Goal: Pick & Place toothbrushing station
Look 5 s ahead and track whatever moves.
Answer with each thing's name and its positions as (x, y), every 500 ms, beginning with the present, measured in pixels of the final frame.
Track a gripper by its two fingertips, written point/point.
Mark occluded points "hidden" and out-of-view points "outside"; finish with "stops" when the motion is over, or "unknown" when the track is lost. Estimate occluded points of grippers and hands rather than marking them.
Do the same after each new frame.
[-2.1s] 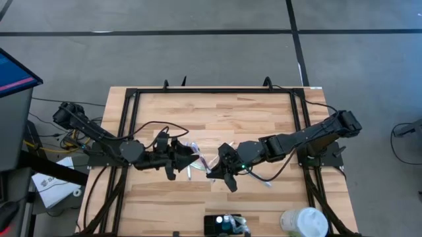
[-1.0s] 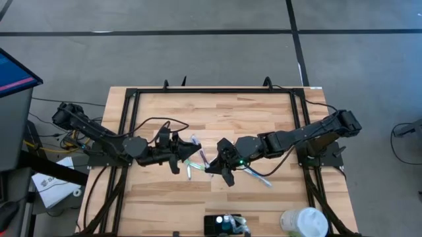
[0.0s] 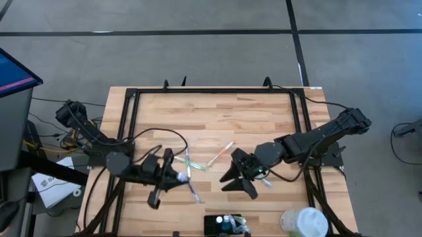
purple wrapped toothbrush: (191, 188) (198, 206) (205, 224) (209, 230) (210, 229) stops
robot's left gripper: (190, 180)/(190, 180) (202, 211)/(202, 211) (210, 229)/(210, 230) (212, 230)/(212, 230) (211, 229)/(211, 230) (213, 226)/(213, 226) (213, 226)/(213, 226) (212, 229)/(212, 229) (213, 227)/(213, 230) (211, 224)/outside (209, 228)/outside
robot's right gripper: (222, 191)/(220, 183) (237, 215)/(233, 207) (242, 224)/(238, 216) (241, 222)/(237, 214) (240, 221)/(236, 213) (241, 221)/(236, 213) (241, 221)/(236, 212) (240, 220)/(236, 212) (239, 219)/(235, 210) (239, 218)/(235, 210) (248, 228)/(243, 221)

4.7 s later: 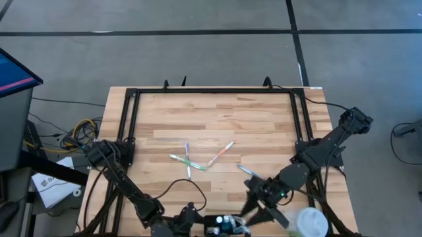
robot's left gripper: (211, 225)/outside (210, 220)/(209, 232) (219, 197)/(219, 201) (227, 170)/(229, 173) (218, 159)/(220, 163) (203, 168)/(205, 173) (198, 170)/(200, 175) (190, 172)/(193, 174) (194, 161)/(198, 161) (195, 157)/(199, 157) (196, 155)/(199, 155)
robot's right gripper: (245, 227)/(240, 219) (242, 222)/(235, 214) (241, 223)/(233, 213) (259, 196)/(249, 190) (247, 183)/(239, 176) (219, 179)/(216, 172) (216, 188)/(213, 184) (216, 174)/(213, 170) (233, 177)/(229, 176) (237, 178)/(232, 174) (236, 174)/(232, 169)

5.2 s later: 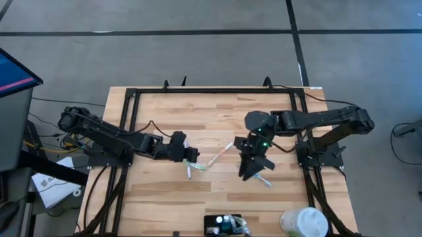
robot's left gripper: (196, 153)/(199, 154) (197, 158)/(200, 159) (198, 161)/(201, 162) (198, 161)/(201, 163) (196, 171)/(198, 174) (196, 171)/(198, 174) (197, 167)/(200, 169) (197, 167)/(200, 169) (198, 163)/(200, 166) (206, 150)/(208, 151) (206, 149)/(209, 151)
robot's right gripper: (242, 179)/(239, 176) (242, 172)/(238, 165) (239, 145)/(237, 141) (228, 150)/(224, 148) (212, 158)/(209, 152) (207, 157)/(206, 154) (211, 170)/(208, 162) (215, 171)/(212, 166) (217, 162)/(217, 162) (240, 138)/(240, 138) (227, 151)/(227, 151)

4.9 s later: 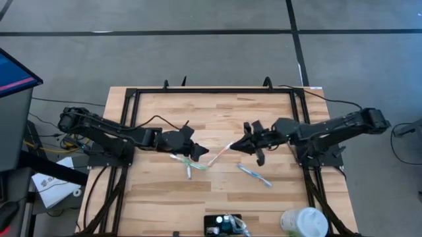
robot's left gripper: (206, 149)/(209, 150) (192, 154)/(195, 156) (194, 160)/(196, 161) (201, 158)/(201, 158) (194, 170)/(194, 170) (183, 169)/(183, 169) (177, 166)/(177, 166) (182, 150)/(182, 150) (187, 154)/(187, 154) (188, 157)/(188, 157) (189, 159)/(189, 159)
robot's right gripper: (230, 148)/(230, 148) (219, 164)/(219, 164) (218, 164)/(218, 164) (220, 164)/(220, 164) (227, 162)/(227, 162) (227, 163)/(227, 163) (228, 164)/(228, 164) (228, 164)/(228, 164) (233, 158)/(233, 158) (230, 151)/(229, 149) (230, 152)/(226, 143)

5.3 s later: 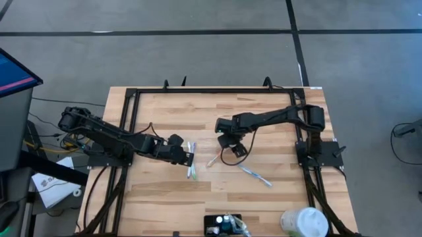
orange wrapped toothbrush: (221, 153) (221, 151) (220, 149) (221, 144) (220, 135) (217, 128) (216, 124) (216, 121) (216, 120) stops
robot's left gripper: (189, 159)/(189, 159) (190, 159)/(190, 159) (191, 158)/(191, 158) (196, 154)/(196, 154) (198, 156)/(198, 156) (203, 148)/(203, 148) (208, 133)/(209, 134) (208, 118)/(210, 121) (210, 113)/(210, 116) stops
robot's right gripper: (232, 150)/(228, 141) (231, 147)/(228, 140) (232, 146)/(231, 145) (236, 148)/(236, 148) (232, 138)/(233, 137) (227, 136)/(227, 136) (225, 134)/(225, 134) (226, 134)/(226, 133) (225, 132)/(225, 132) stops

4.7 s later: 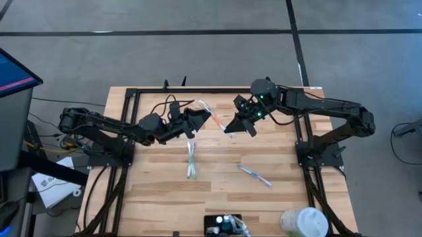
orange wrapped toothbrush: (216, 118) (216, 117) (216, 115) (216, 115) (215, 116) (215, 117) (206, 136) (200, 174) (198, 203) (203, 210) (208, 217)
robot's left gripper: (210, 110)/(211, 113) (210, 110)/(211, 114) (210, 105)/(210, 109) (215, 107)/(216, 111) (215, 108)/(215, 109) (215, 110)/(215, 110) (209, 128)/(209, 128) (200, 181)/(200, 182) (206, 208)/(206, 208) (209, 218)/(209, 218) (211, 217)/(211, 217)
robot's right gripper: (224, 131)/(224, 131) (224, 129)/(224, 129) (224, 129)/(224, 128) (224, 129)/(224, 128) (224, 128)/(224, 128) (224, 128)/(224, 125) (240, 131)/(234, 123) (246, 139)/(241, 130) (230, 157)/(227, 148) (231, 165)/(227, 155) (233, 170)/(228, 159)

